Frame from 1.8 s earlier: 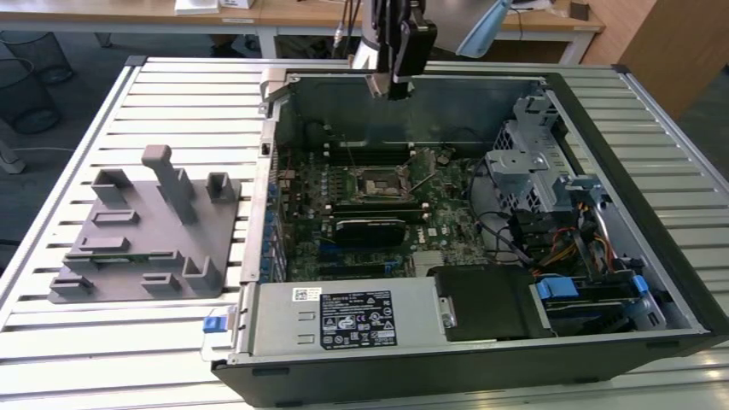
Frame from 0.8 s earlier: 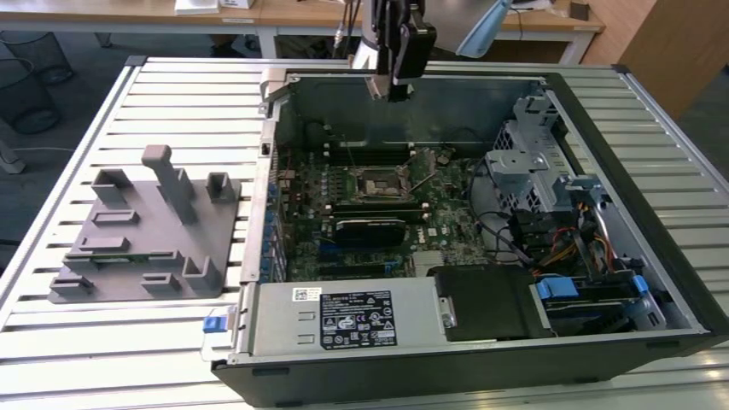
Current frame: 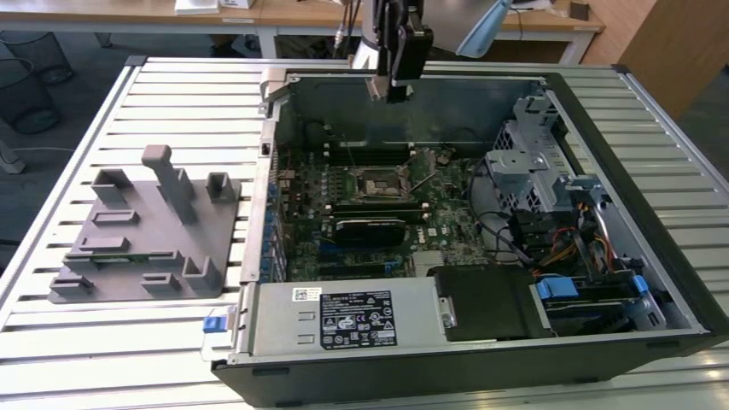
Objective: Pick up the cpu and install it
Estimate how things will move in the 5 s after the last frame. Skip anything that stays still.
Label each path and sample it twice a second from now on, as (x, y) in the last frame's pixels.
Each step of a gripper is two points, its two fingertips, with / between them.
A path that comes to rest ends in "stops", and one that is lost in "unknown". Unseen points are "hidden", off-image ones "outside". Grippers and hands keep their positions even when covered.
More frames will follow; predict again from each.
square silver CPU: (394, 98) (393, 100) (392, 102) (391, 107) (390, 110) (389, 113) (388, 118) (388, 122) (388, 125) (388, 128) (389, 132)
gripper: (392, 113)/(384, 91) (391, 114)/(384, 92) (390, 118)/(383, 96) (389, 123)/(383, 101) (387, 123)/(381, 100) (385, 127)/(381, 104) (385, 132)/(381, 109) (385, 137)/(380, 115) (385, 142)/(380, 119) stops

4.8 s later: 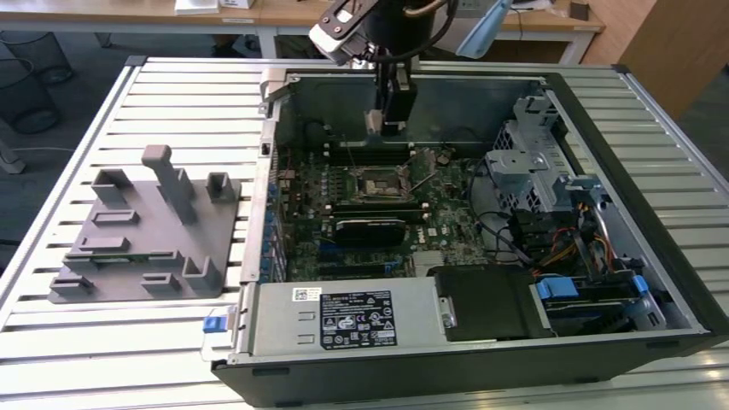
square silver CPU: (388, 130) (389, 135) (390, 139) (390, 142) (389, 145) (389, 148) (389, 150) (388, 153) (388, 157) stops
gripper: (386, 144)/(381, 121) (387, 148)/(382, 126) (386, 153)/(382, 131) (386, 155)/(382, 133) (386, 156)/(381, 134) (385, 159)/(381, 138) (384, 164)/(380, 142) (384, 168)/(380, 146) (384, 172)/(380, 151) stops

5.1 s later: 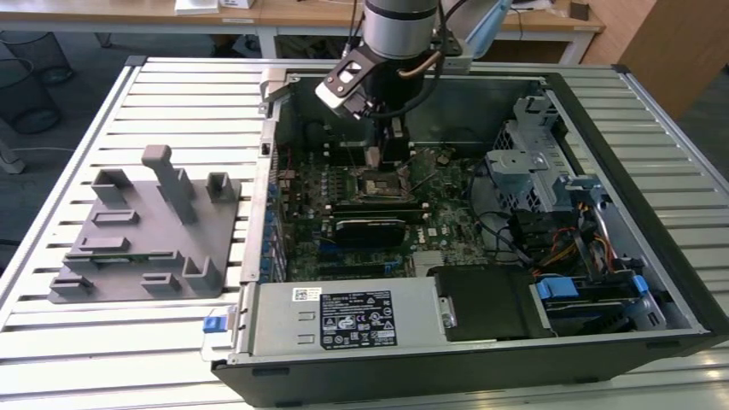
square silver CPU: (387, 162) (387, 163) (387, 165) (386, 166) (386, 167) (386, 169) (385, 170) (385, 172) (384, 174) stops
gripper: (383, 176)/(379, 155) (383, 177)/(379, 156) (383, 178)/(379, 157) (382, 180)/(378, 159) (382, 182)/(378, 161) (382, 183)/(378, 162) (383, 183)/(379, 163) (383, 187)/(379, 166) (382, 189)/(379, 169) stops

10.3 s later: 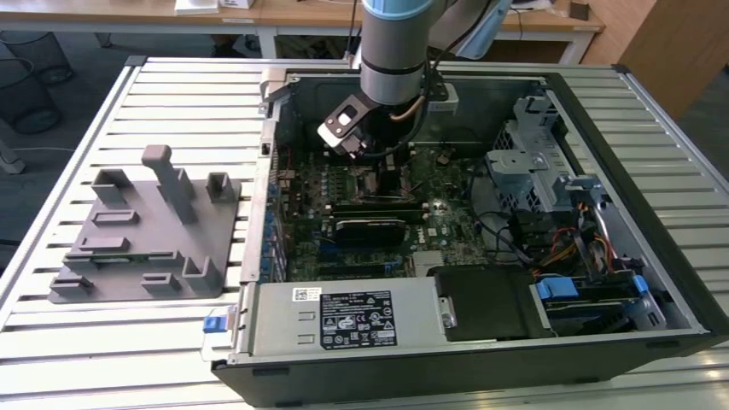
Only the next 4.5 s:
gripper: (380, 200)/(377, 177) (380, 199)/(377, 175) (380, 195)/(377, 174) (379, 190)/(378, 178) (379, 183)/(378, 181) stops

